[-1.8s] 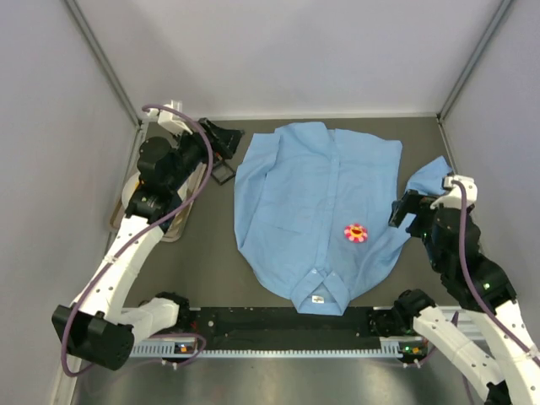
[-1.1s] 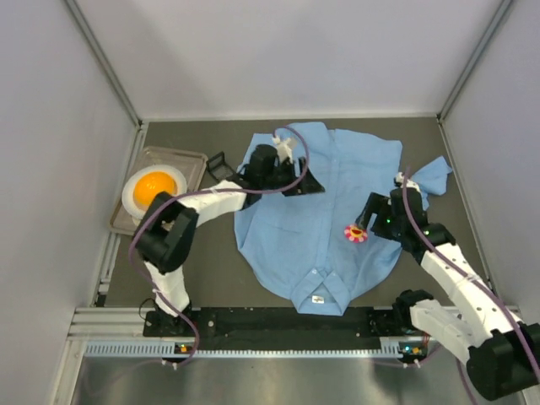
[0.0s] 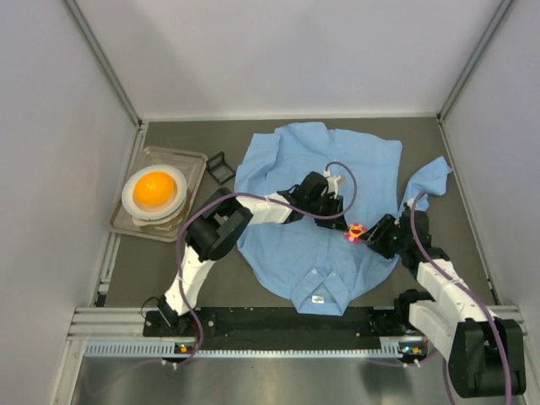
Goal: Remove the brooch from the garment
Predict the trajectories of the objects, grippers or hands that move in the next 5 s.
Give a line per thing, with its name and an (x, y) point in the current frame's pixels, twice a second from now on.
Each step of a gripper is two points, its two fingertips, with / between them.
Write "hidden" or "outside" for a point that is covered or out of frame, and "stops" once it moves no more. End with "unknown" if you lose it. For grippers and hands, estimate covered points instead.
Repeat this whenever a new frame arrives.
robot's left gripper: (344, 230)/(348, 230) (344, 230)/(347, 231) (337, 215)/(347, 220) (342, 227)/(347, 231) (333, 238)/(344, 246) (345, 227)/(352, 233) (316, 228)/(328, 231) (302, 222)/(309, 219) stops
robot's right gripper: (361, 237)/(368, 242) (355, 234)/(363, 240) (353, 228)/(360, 234) (353, 225)/(360, 232) (356, 221)/(361, 229) (358, 224)/(365, 233) (358, 216)/(373, 219) (350, 235)/(358, 227) (348, 236)/(355, 227) (350, 233)/(354, 229) (353, 228)/(353, 228)

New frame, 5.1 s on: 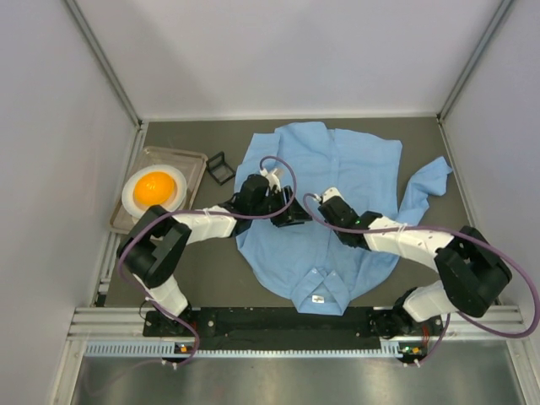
robot's left gripper: (304, 221)/(311, 218) (320, 227)/(326, 225) (337, 233)/(342, 232) (342, 229)/(347, 228) (344, 219)/(350, 221) (344, 215)/(349, 217) (346, 216)/(350, 217) (346, 222)/(349, 223) (341, 223)/(346, 224) (356, 224)/(360, 226) (348, 222)/(351, 223)
robot's right gripper: (351, 229)/(351, 229) (349, 227)/(349, 227) (358, 226)/(358, 226) (358, 220)/(358, 220) (362, 216)/(362, 216) (360, 217)/(360, 217) (359, 219)/(359, 219) (358, 222)/(358, 222) (353, 224)/(360, 223) (364, 224)/(375, 231) (361, 230)/(368, 237)

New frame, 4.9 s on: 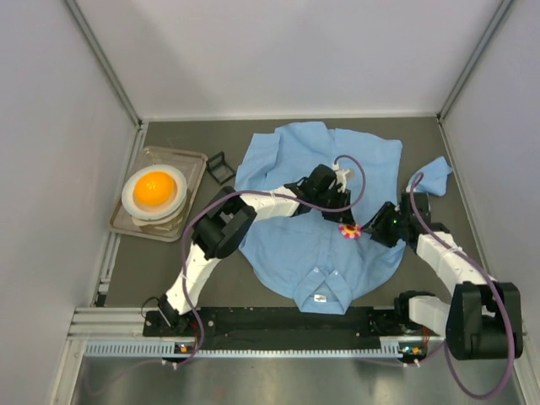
robot's left gripper: (351, 223)/(353, 224) (341, 226)/(344, 227) (331, 220)/(344, 226) (341, 229)/(352, 240) (343, 227)/(353, 243) (346, 227)/(348, 229) (347, 229)/(348, 231) (347, 234)/(348, 235) stops
robot's right gripper: (363, 229)/(371, 236) (356, 226)/(362, 231) (354, 224)/(357, 227) (353, 222)/(356, 226) (362, 223)/(366, 227) (365, 225)/(369, 229) (367, 231)/(370, 234) (364, 237)/(365, 238) (361, 231)/(363, 231) (357, 231)/(358, 232) (354, 232)/(355, 233)

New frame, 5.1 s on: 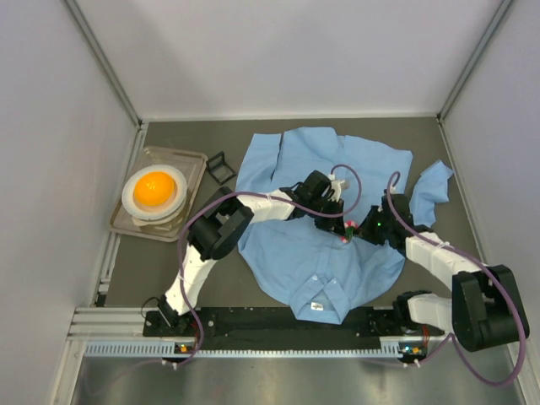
robot's left gripper: (344, 237)/(345, 237) (344, 239)/(344, 239) (342, 242)/(342, 242) (345, 245)/(345, 245) (346, 245)/(346, 245) (346, 245)/(346, 245) (345, 245)/(345, 245) (345, 245)/(345, 245) (346, 245)/(346, 245) (347, 248)/(348, 248) (352, 246)/(352, 246)

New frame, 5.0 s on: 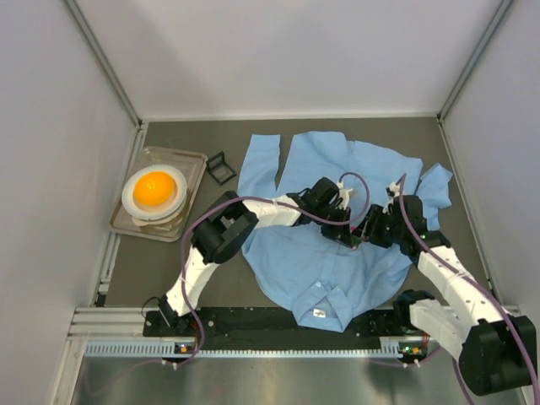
robot's right gripper: (353, 233)/(362, 236) (357, 240)/(361, 241) (354, 237)/(358, 238) (355, 236)/(358, 237) (357, 237)/(357, 237) (358, 236)/(358, 236) (356, 237)/(360, 238) (356, 236)/(360, 238) (362, 240)/(366, 242) stops

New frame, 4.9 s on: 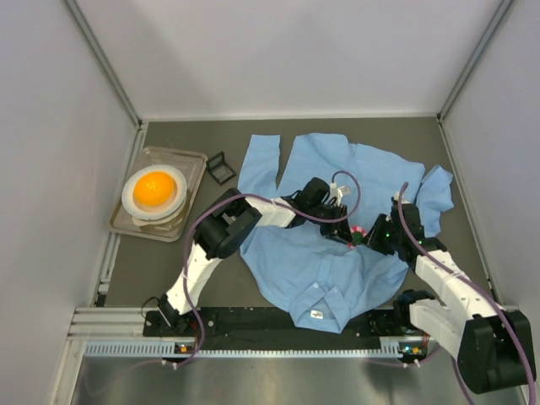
robot's left gripper: (352, 243)/(354, 243) (351, 244)/(352, 244) (351, 244)/(352, 244) (350, 245)/(351, 244) (350, 244)/(351, 244) (350, 245)/(351, 245) (350, 245)/(351, 245) (350, 246)/(350, 246) (355, 246)/(356, 246) (344, 238)/(345, 239) (342, 236)/(343, 238)
robot's right gripper: (363, 241)/(365, 242) (362, 242)/(363, 242) (361, 239)/(362, 239) (356, 235)/(356, 235) (355, 241)/(355, 241) (356, 240)/(356, 240) (352, 239)/(352, 239) (350, 240)/(350, 240) (353, 231)/(354, 232) (366, 231)/(370, 233) (369, 228)/(374, 231)

